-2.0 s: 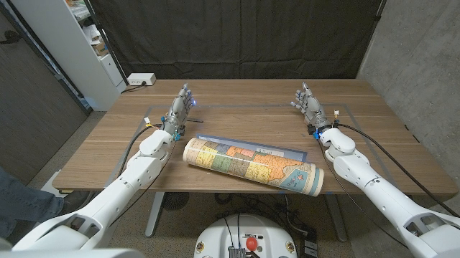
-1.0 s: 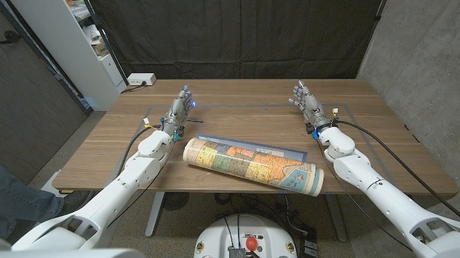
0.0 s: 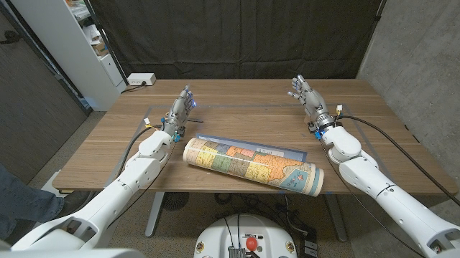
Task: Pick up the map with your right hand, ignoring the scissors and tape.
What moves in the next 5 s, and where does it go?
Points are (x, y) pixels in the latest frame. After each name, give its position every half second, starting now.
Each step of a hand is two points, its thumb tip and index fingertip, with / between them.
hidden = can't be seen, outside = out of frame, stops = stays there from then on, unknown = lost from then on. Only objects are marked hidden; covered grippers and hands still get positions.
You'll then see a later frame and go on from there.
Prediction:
right robot hand: (295, 80)/(299, 75) (295, 79)/(300, 75) (298, 80)/(297, 75) (297, 81)/(295, 76) (295, 83)/(294, 76) (294, 86)/(294, 78) (293, 89)/(295, 79) (293, 92)/(294, 81) (291, 95)/(291, 83) (288, 97)/(289, 84) (285, 100)/(286, 86)

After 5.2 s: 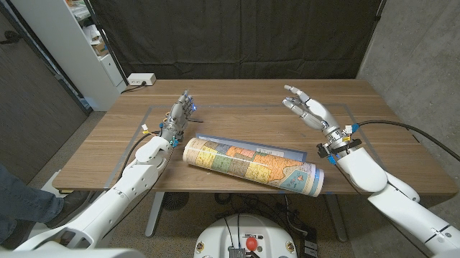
right robot hand: (283, 101)/(285, 87) (279, 105)/(282, 89) (276, 110)/(279, 91) (273, 115)/(278, 93) (269, 120)/(276, 96) (265, 125)/(273, 99) (260, 133)/(268, 101) (257, 142)/(263, 104) (254, 147)/(260, 108) (254, 153)/(258, 113) (252, 159)/(255, 118)

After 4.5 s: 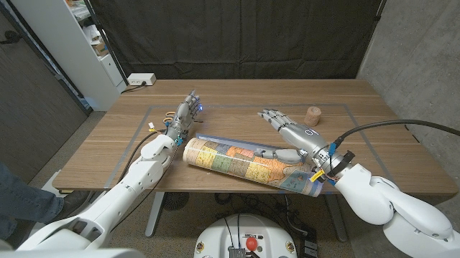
right robot hand: (254, 153)/(258, 113) (252, 159)/(255, 118) (251, 164)/(252, 122) (249, 167)/(250, 125) (248, 170)/(248, 129) (250, 173)/(248, 133) (252, 176)/(250, 136) (254, 178)/(252, 140) stops

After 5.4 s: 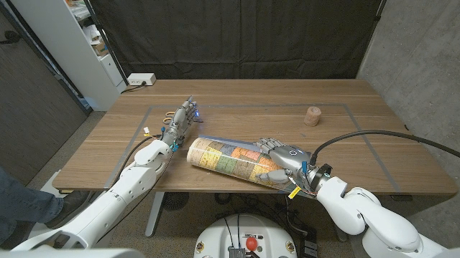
rolled colorful map: (256, 166) (257, 164) (258, 162) (258, 160) (260, 160) (261, 160) (262, 160) (267, 158) (273, 155) (278, 152) (282, 149)
left robot hand: (187, 102)/(191, 96) (186, 103)/(191, 97) (187, 103)/(191, 97) (188, 102)/(192, 96) (189, 101)/(194, 95) (191, 101)/(195, 95) (192, 101)/(196, 95) (193, 101)/(197, 94) stops
right robot hand: (257, 176)/(254, 143) (258, 177)/(257, 145) (259, 178)/(258, 146) (260, 178)/(260, 147) (262, 177)/(262, 148) (264, 176)/(264, 150) (266, 175)/(265, 152) (270, 172)/(270, 150) (273, 168)/(275, 148) (277, 164)/(278, 143) (281, 159)/(279, 138)

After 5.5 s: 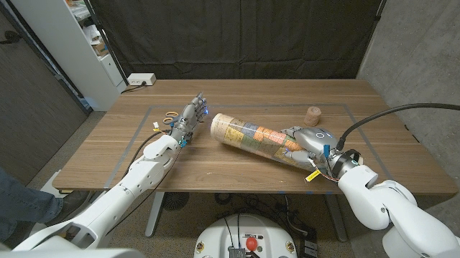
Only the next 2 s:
rolled colorful map: (286, 145) (290, 138) (293, 131) (295, 124) (296, 118)
right robot hand: (285, 153)/(281, 132) (287, 146)/(285, 124) (290, 139)/(287, 116) (292, 131)/(290, 107) (294, 125)/(292, 100)

